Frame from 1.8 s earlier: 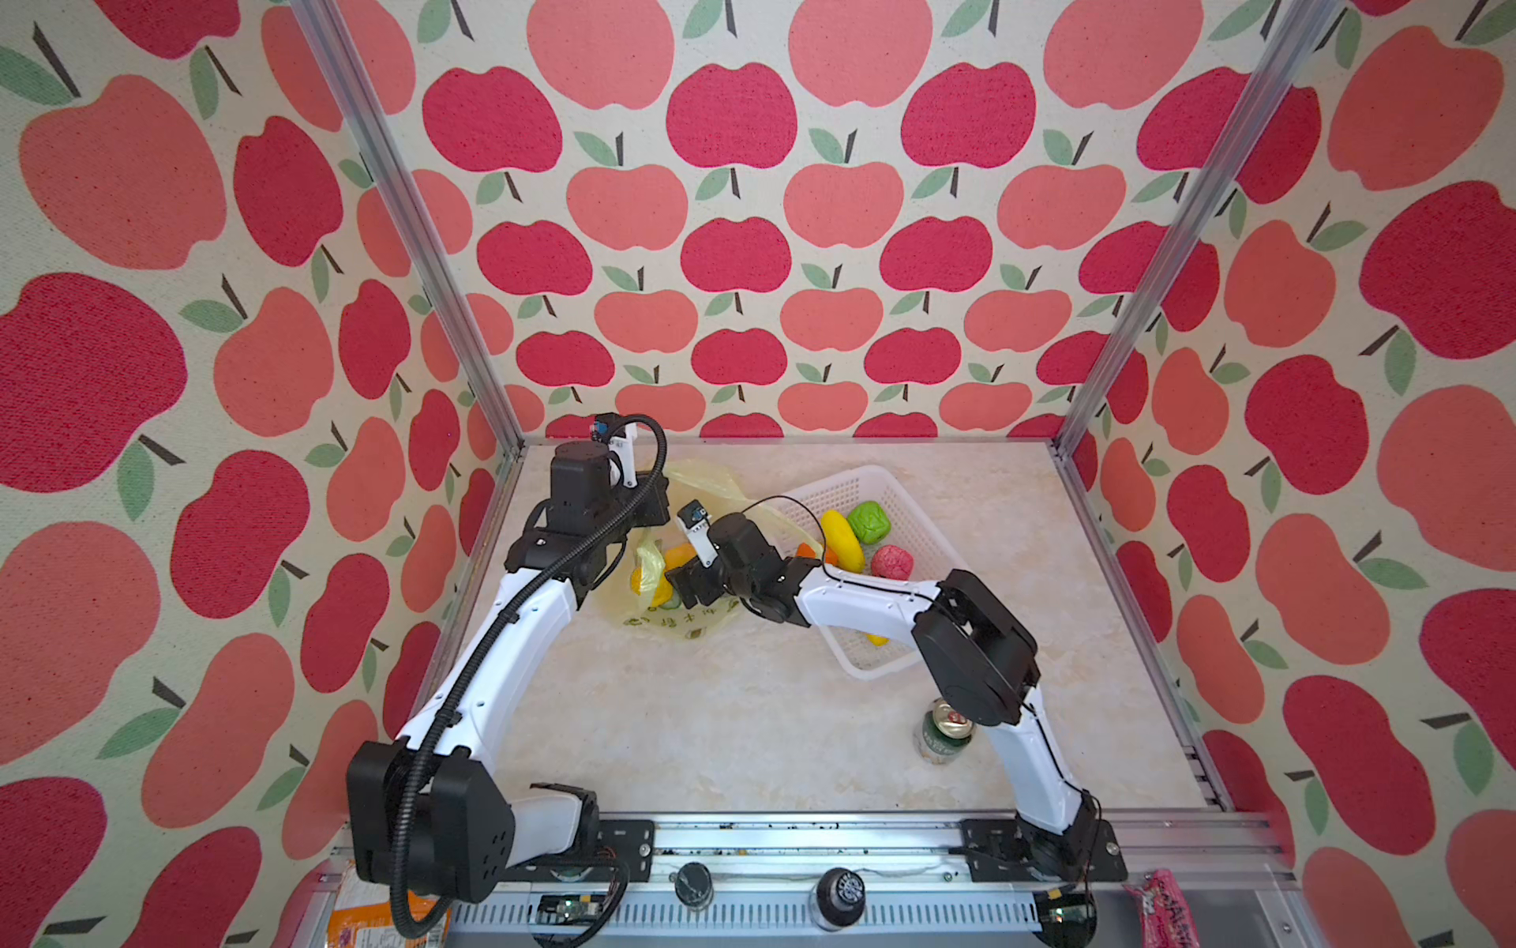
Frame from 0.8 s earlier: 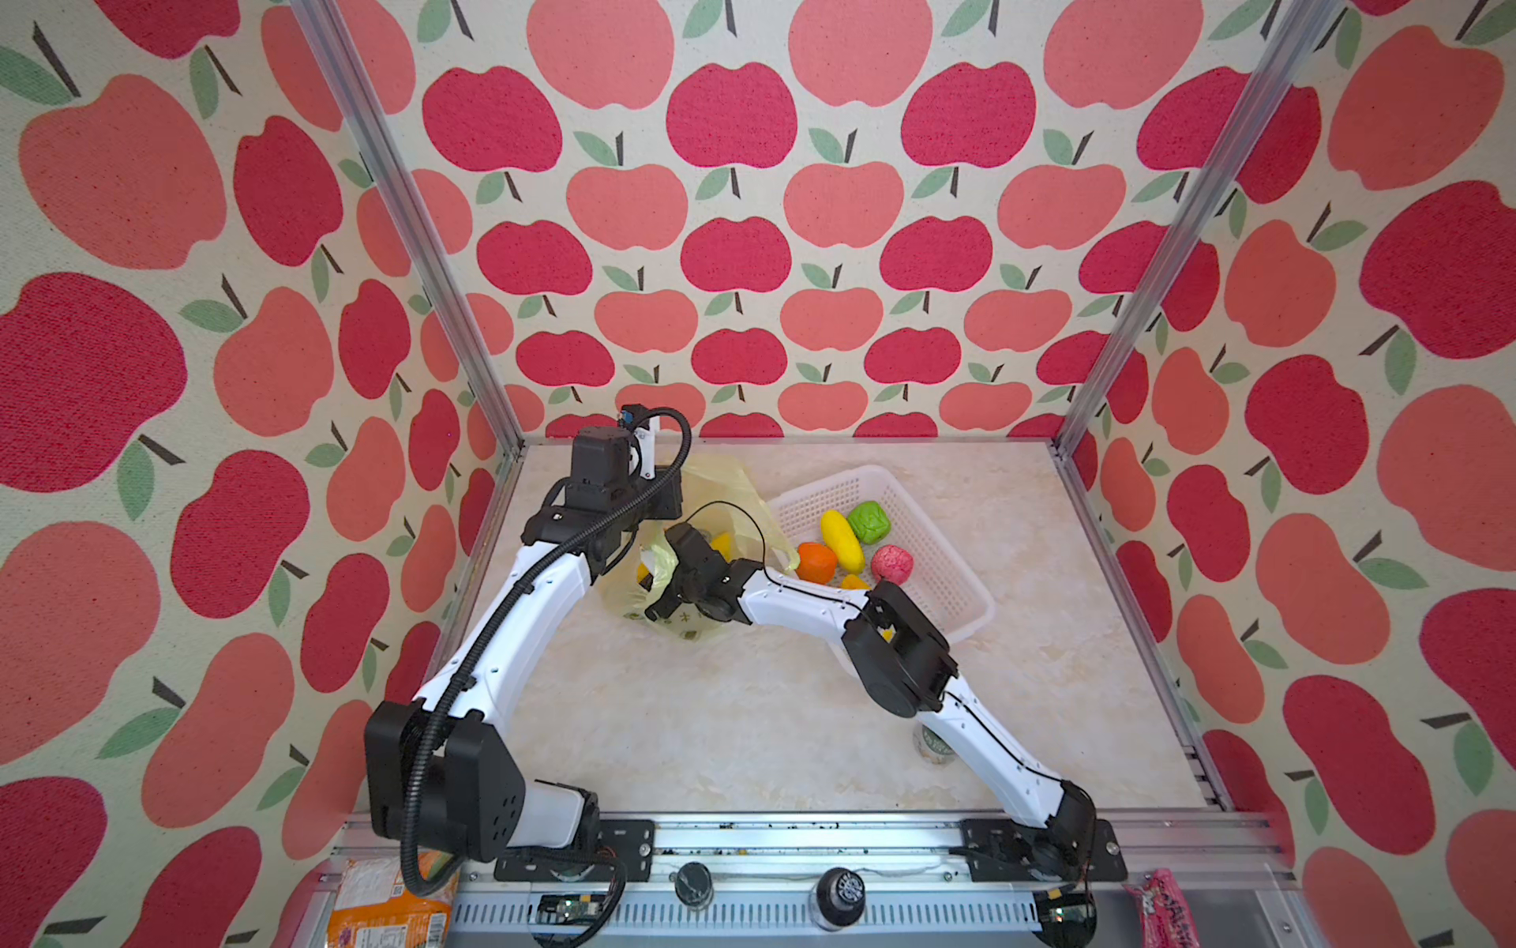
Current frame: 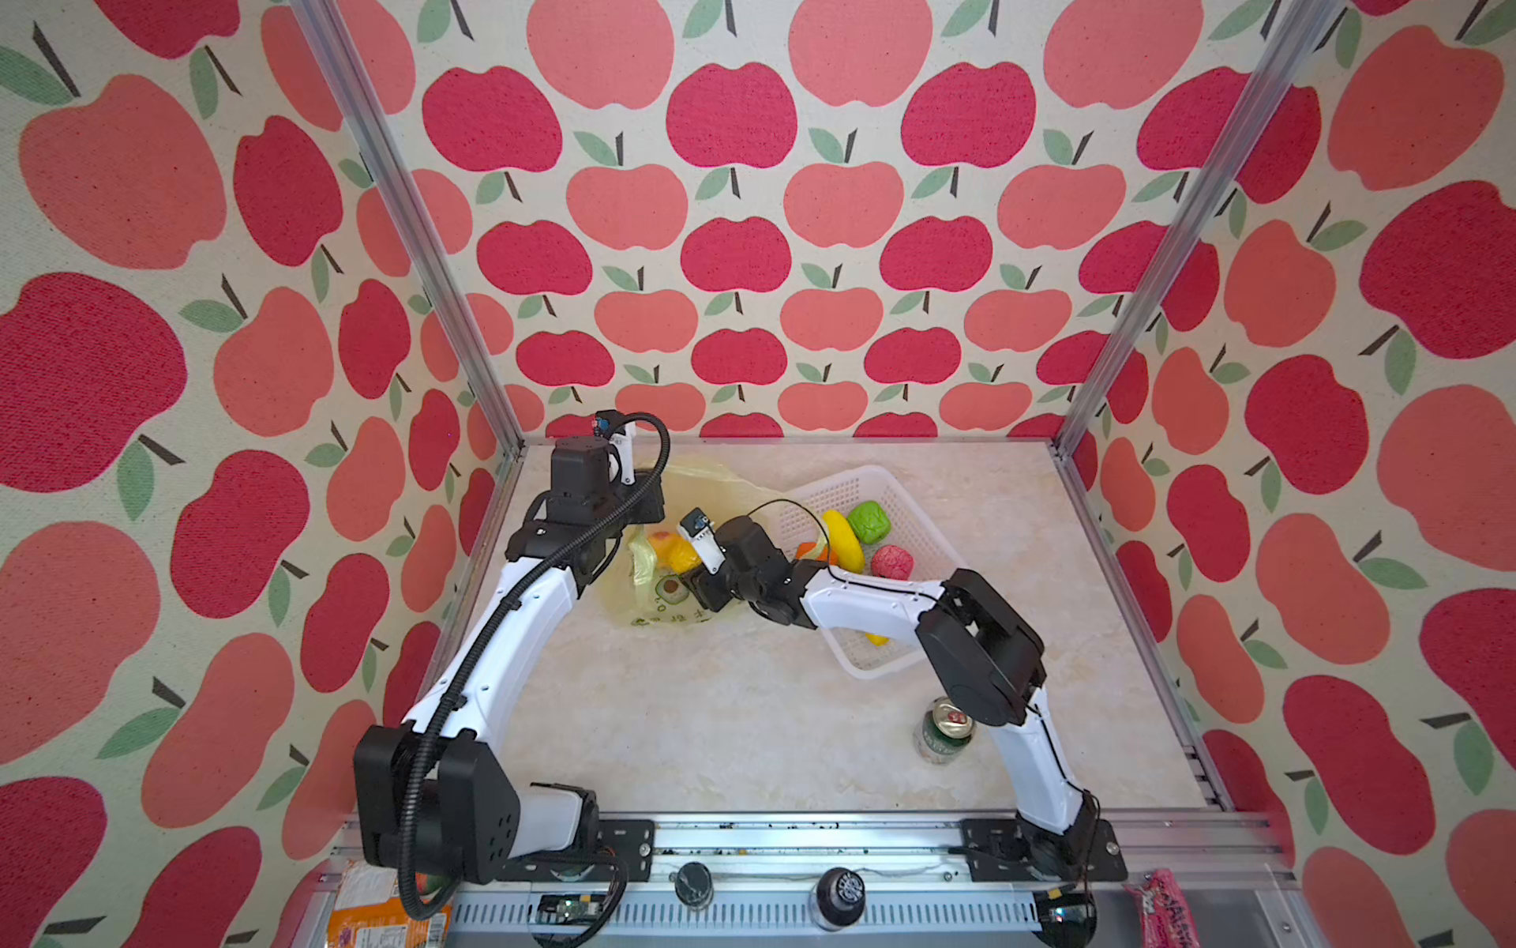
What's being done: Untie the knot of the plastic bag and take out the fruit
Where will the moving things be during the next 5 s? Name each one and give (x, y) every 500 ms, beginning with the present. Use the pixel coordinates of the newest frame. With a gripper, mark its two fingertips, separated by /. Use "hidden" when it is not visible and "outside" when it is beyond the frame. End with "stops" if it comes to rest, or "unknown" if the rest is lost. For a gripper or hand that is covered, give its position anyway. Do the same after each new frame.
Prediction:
round yellow lemon: (685, 559) (766, 563) (838, 566) (865, 567) (846, 569) (845, 564) (849, 567) (854, 575) stops
robot's right gripper: (681, 578)/(704, 557) (701, 581)/(725, 554) (851, 587)/(886, 571) (853, 582)/(885, 575) (837, 592)/(868, 585) (843, 587)/(896, 576) (850, 579)/(899, 564) (839, 556)/(876, 550) (760, 592)/(801, 553) (695, 604)/(718, 575) (665, 587)/(703, 553)

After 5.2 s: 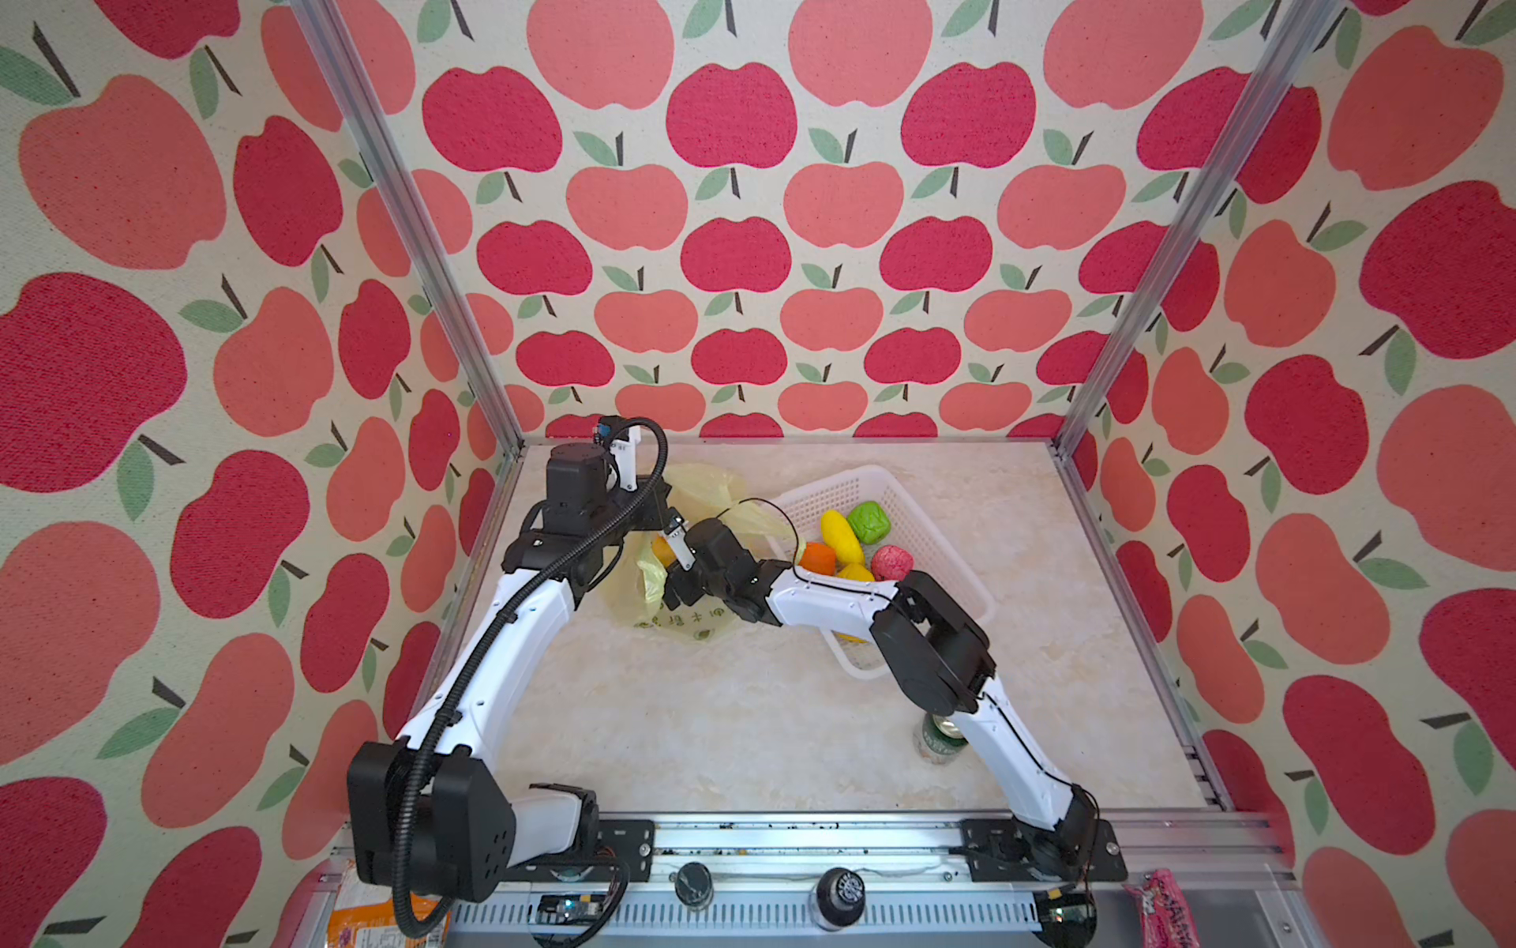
yellow-red peach: (668, 547) (683, 541) (698, 535) (713, 529) (838, 517) (919, 557) hidden hidden hidden hidden (919, 592)
robot's right gripper: (651, 578)/(692, 543) (642, 562)/(679, 536) (667, 565)/(691, 549) (698, 545)/(724, 522) (821, 527)/(856, 509) (904, 558)/(942, 558) (914, 567)/(947, 572) (903, 577)/(935, 581) (901, 569)/(947, 577) (878, 561)/(930, 554) (716, 586)/(745, 557)

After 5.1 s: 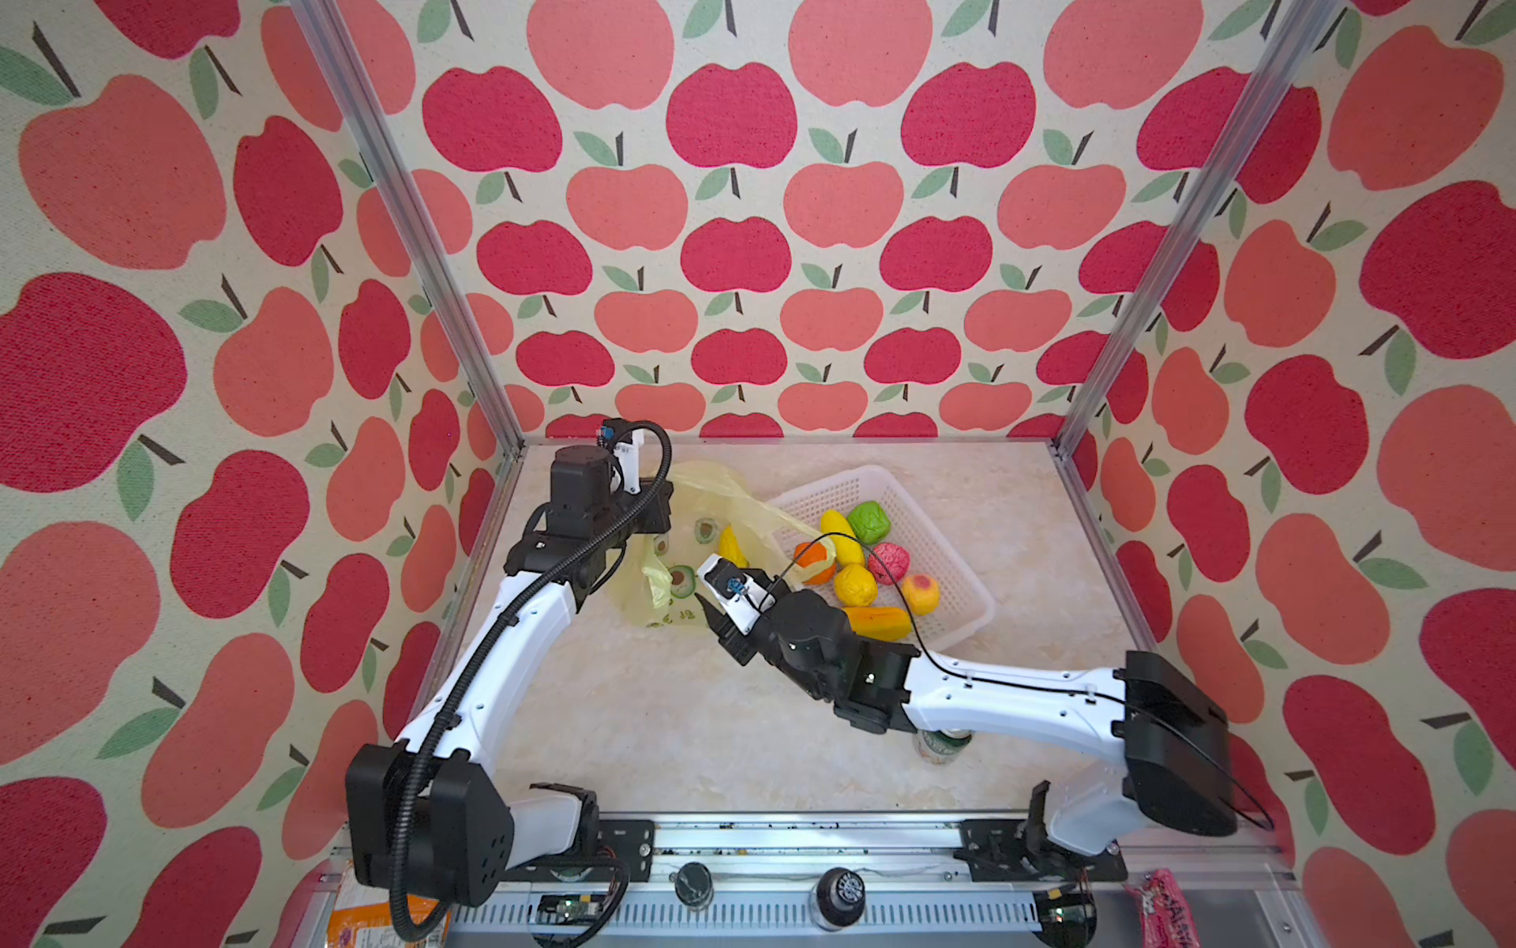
long yellow fruit: (732, 555) (732, 555) hidden hidden hidden (719, 530) (758, 536) (829, 542) (897, 548) (912, 558) (911, 565)
robot's right gripper: (698, 594)/(722, 567) (708, 563)/(726, 549) (713, 565)/(734, 552) (719, 571)/(751, 556) (730, 575)/(747, 567) (720, 554)/(735, 546) (768, 574)/(782, 564) (904, 567)/(920, 565) (888, 580)/(902, 581) (905, 586)/(919, 589) (900, 585)/(925, 590)

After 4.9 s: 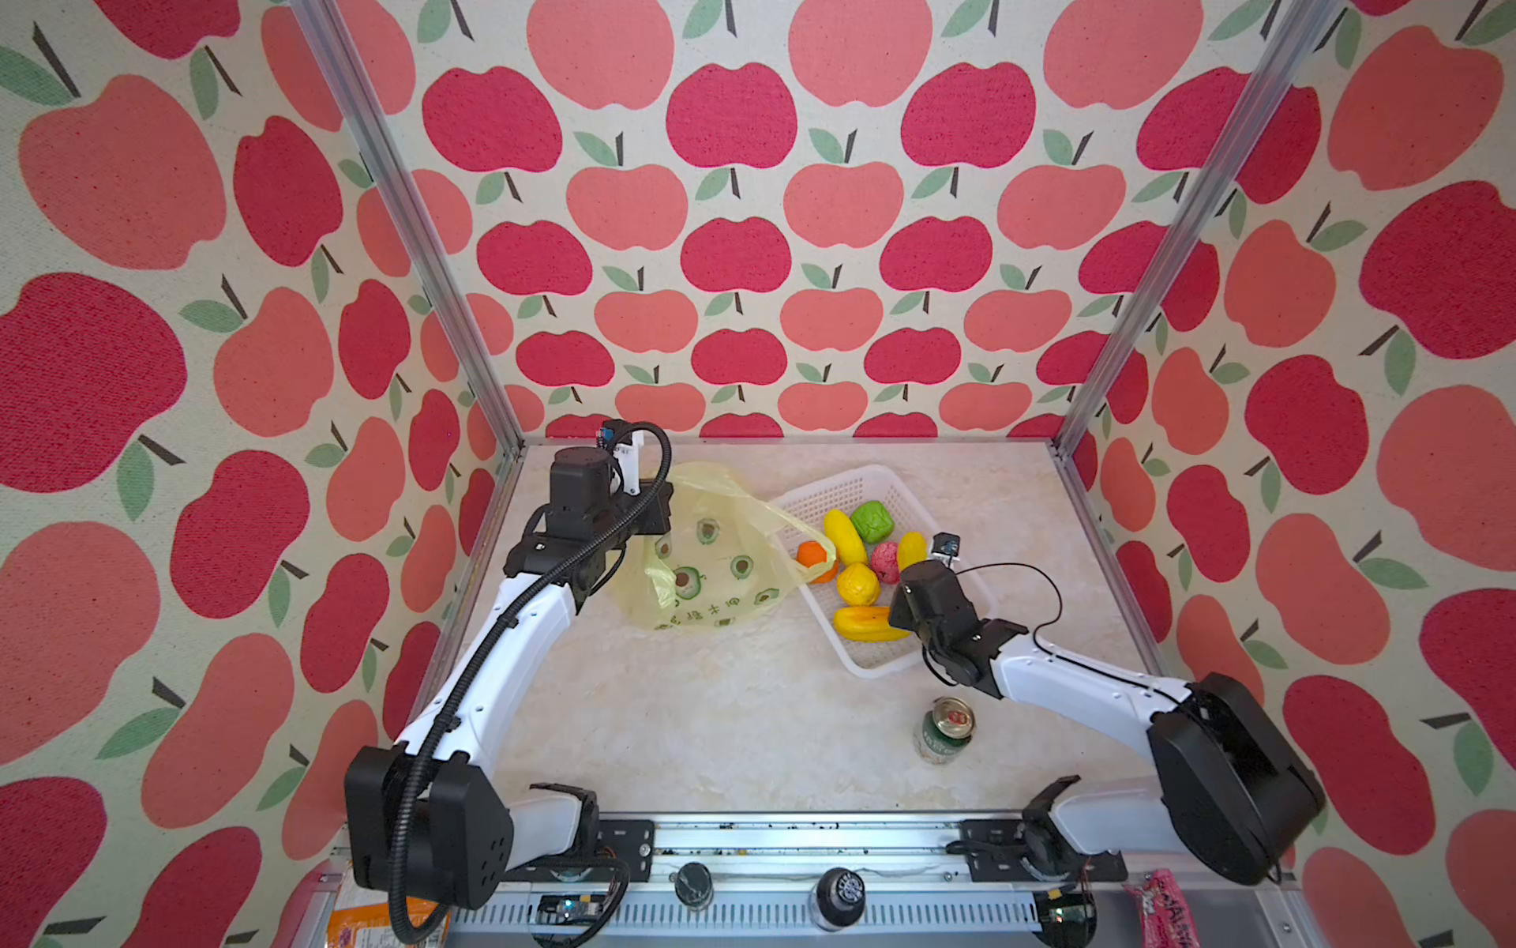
translucent yellow plastic bag: (704, 547) (704, 547) (704, 547) (704, 547) (702, 546) (680, 519) (656, 464) (664, 477) (665, 497) (647, 542) (637, 533)
long yellow fruit: (912, 564) (906, 569) (893, 581) (895, 598) (893, 604) stops
robot's left gripper: (670, 487)/(672, 487) (670, 487)/(672, 487) (670, 487)/(672, 487) (670, 487)/(672, 487) (670, 487)/(672, 487) (650, 460)/(652, 460) (612, 355)/(614, 355) (641, 418)/(642, 417) (616, 449)/(665, 427) (551, 511)/(607, 488) (622, 443)/(627, 440)
robot's right gripper: (901, 586)/(923, 591) (902, 575)/(936, 583) (893, 562)/(939, 568) (885, 563)/(908, 564) (872, 565)/(906, 569) (896, 501)/(952, 507) (938, 484)/(1001, 493) (943, 488)/(1005, 496) (941, 488)/(1001, 496) (992, 514)/(1032, 536) (961, 559)/(994, 579)

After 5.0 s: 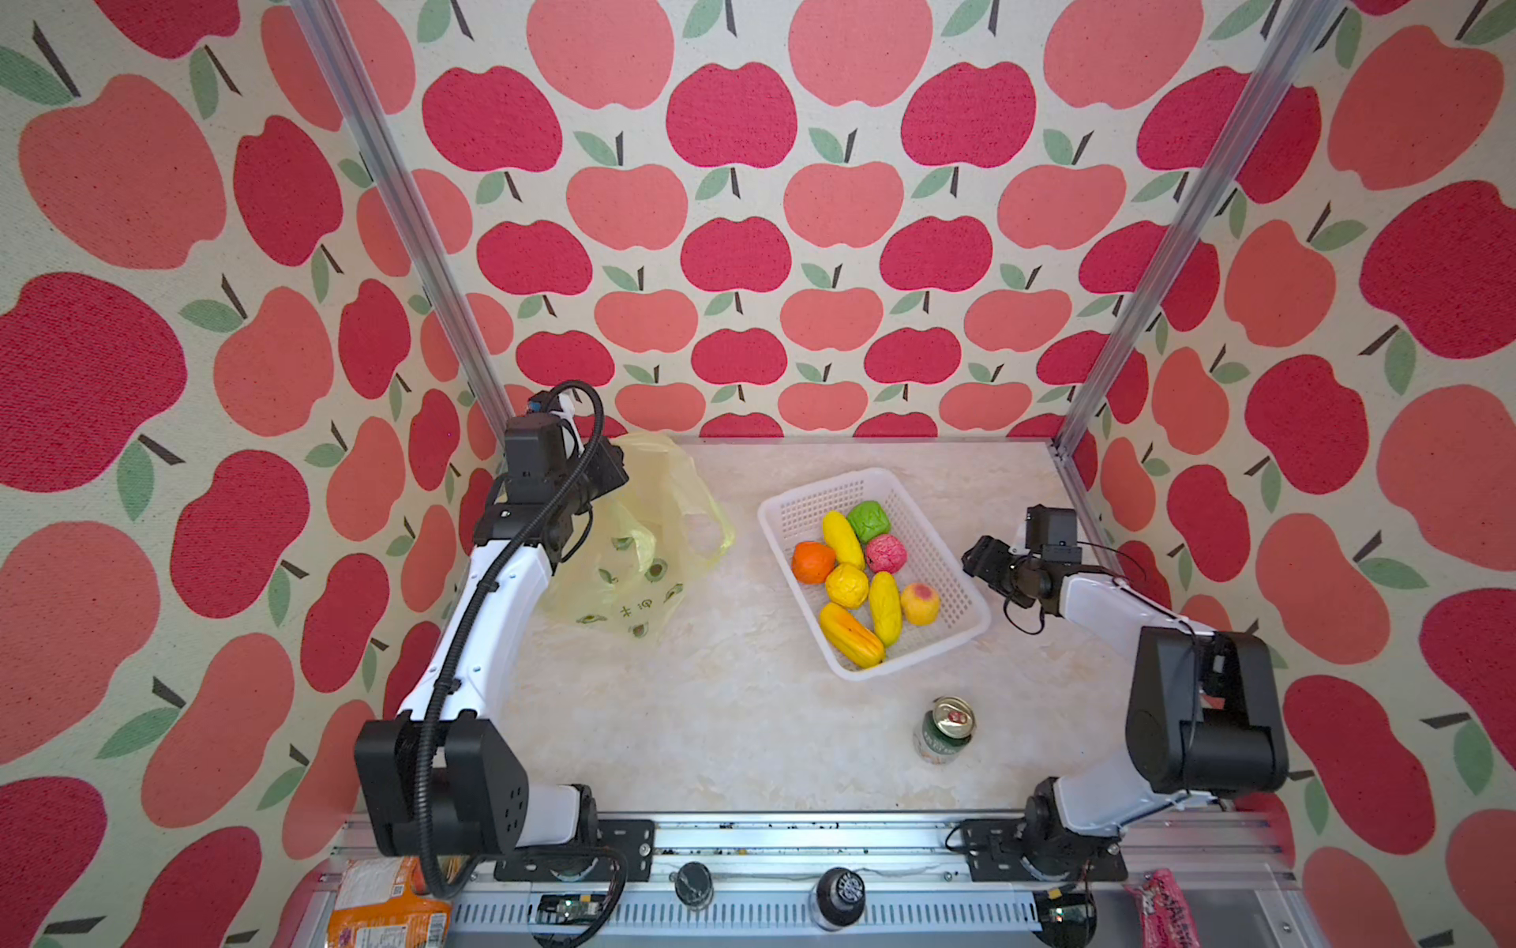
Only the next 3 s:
translucent yellow plastic bag: (632, 538) (701, 467) (692, 479) stops
robot's left gripper: (617, 454)/(622, 451) (699, 391)/(708, 388) (656, 439)/(709, 423) (617, 472)/(680, 463) (499, 598)/(556, 563) (515, 627)/(562, 594) (558, 591)/(613, 580)
robot's right gripper: (964, 557)/(997, 578) (942, 565)/(974, 583) (944, 562)/(978, 581) (977, 557)/(1023, 581) (1031, 568)/(1095, 592) (1009, 600)/(1072, 616) (987, 570)/(1047, 578)

